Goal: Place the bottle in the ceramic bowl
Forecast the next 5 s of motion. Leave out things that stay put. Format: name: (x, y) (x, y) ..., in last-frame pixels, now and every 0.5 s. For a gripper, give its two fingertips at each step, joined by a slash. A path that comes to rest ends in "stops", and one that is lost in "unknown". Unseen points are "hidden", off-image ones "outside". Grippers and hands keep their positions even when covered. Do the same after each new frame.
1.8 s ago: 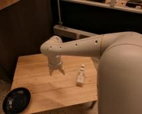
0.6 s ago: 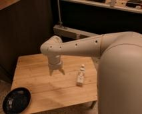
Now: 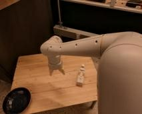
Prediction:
robot's right gripper: (50, 74)/(64, 73) (50, 74)/(64, 73) (50, 74)/(64, 73) (55, 68)/(68, 67) (62, 61)/(74, 60) (69, 61)/(80, 60) (72, 62)/(83, 60) (73, 62)/(83, 60) (73, 60)/(84, 59) (78, 61)/(89, 61) (83, 65)/(94, 66)

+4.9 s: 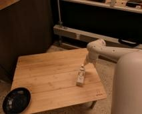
small white bottle: (81, 76) (81, 76) (81, 76) (81, 76) (81, 76) (76, 76) (67, 78) (57, 80) (53, 81) (51, 81) (49, 79)
robot's right gripper: (83, 64)/(94, 65) (80, 68)/(91, 68) (75, 70)/(86, 70) (76, 71)/(87, 72) (76, 71)/(86, 72) (75, 72)/(78, 72) (68, 72)/(68, 72) (52, 76)/(52, 76) (51, 76)/(52, 76) (51, 76)/(52, 76) (49, 75)/(50, 75)

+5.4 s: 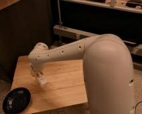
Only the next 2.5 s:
small white bottle: (39, 76) (24, 86) (11, 96) (10, 97) (11, 97) (14, 101)
robot's right gripper: (37, 72)/(38, 71) (21, 80)/(22, 80) (2, 92)/(3, 91) outside/(3, 89) outside/(8, 85) outside/(9, 85)

